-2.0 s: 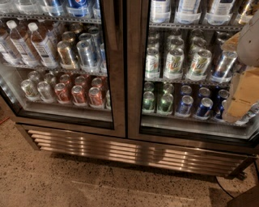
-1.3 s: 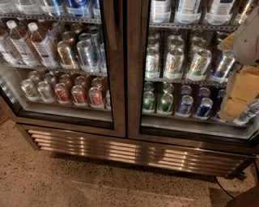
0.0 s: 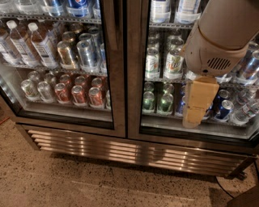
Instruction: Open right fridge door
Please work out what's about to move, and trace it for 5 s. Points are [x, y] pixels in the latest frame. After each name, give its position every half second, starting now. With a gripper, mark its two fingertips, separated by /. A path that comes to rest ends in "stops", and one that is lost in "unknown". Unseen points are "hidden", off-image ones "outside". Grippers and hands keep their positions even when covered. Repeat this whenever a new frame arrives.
robot gripper: [181, 53]/[189, 126] [182, 63]/[184, 132] [180, 70]/[182, 136] [177, 73]/[185, 135] [174, 77]/[192, 136] [173, 79]/[197, 137] [178, 77]/[196, 135] [185, 75]/[194, 133] [189, 73]/[191, 129] [190, 72]/[191, 128] [192, 72]/[190, 127]

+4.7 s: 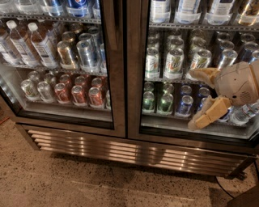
robot gripper: [191, 72]/[191, 127] [193, 73]/[190, 127] [195, 73]/[189, 126] [192, 73]/[185, 126] [181, 72]/[176, 130] [176, 70]/[171, 131] [180, 63]/[173, 127] [183, 56]/[176, 123] [182, 53]/[178, 121] [177, 55]/[186, 121] [176, 56]/[188, 121]

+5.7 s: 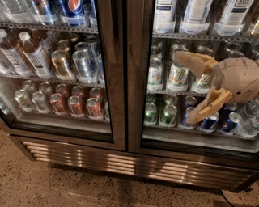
steel-framed glass fridge door: [194, 81] [194, 81] [194, 81] [194, 81] [194, 81] [194, 81] [203, 85] [212, 89] stops
robot gripper: [176, 56]/[188, 121] [174, 48]/[187, 117] [173, 42]/[186, 114] [167, 33]/[176, 97] [164, 43]/[172, 101] [165, 42]/[170, 101] [168, 41]/[169, 101] [170, 40]/[167, 95] [170, 40]/[160, 80] [170, 40]/[156, 67] [170, 40]/[158, 62]

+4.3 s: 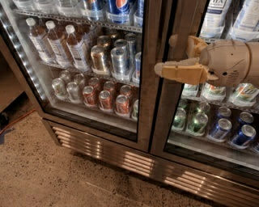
steel-framed glass fridge door: [212, 89] [212, 89] [209, 89] [203, 87] [193, 82] [193, 79] [192, 75] stops
robot gripper: [170, 40]/[156, 69] [170, 40]/[158, 64] [164, 47]/[157, 62] [157, 55]/[156, 63] [157, 59]/[156, 65] [156, 59]/[156, 64] [156, 59]/[155, 64] [155, 59]/[155, 65] [155, 59]/[154, 67] [158, 56]/[158, 79] [166, 50]/[168, 111]

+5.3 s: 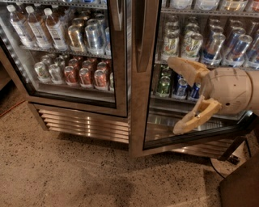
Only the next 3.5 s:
steel-framed glass fridge door: [192, 74] [192, 74] [193, 75] [193, 73] [193, 72] [192, 66] [208, 79] [225, 95]
robot gripper: [169, 61]/[174, 132] [170, 89]/[178, 168] [168, 97]/[176, 171] [167, 111]/[175, 182] [166, 126]/[174, 193] stops

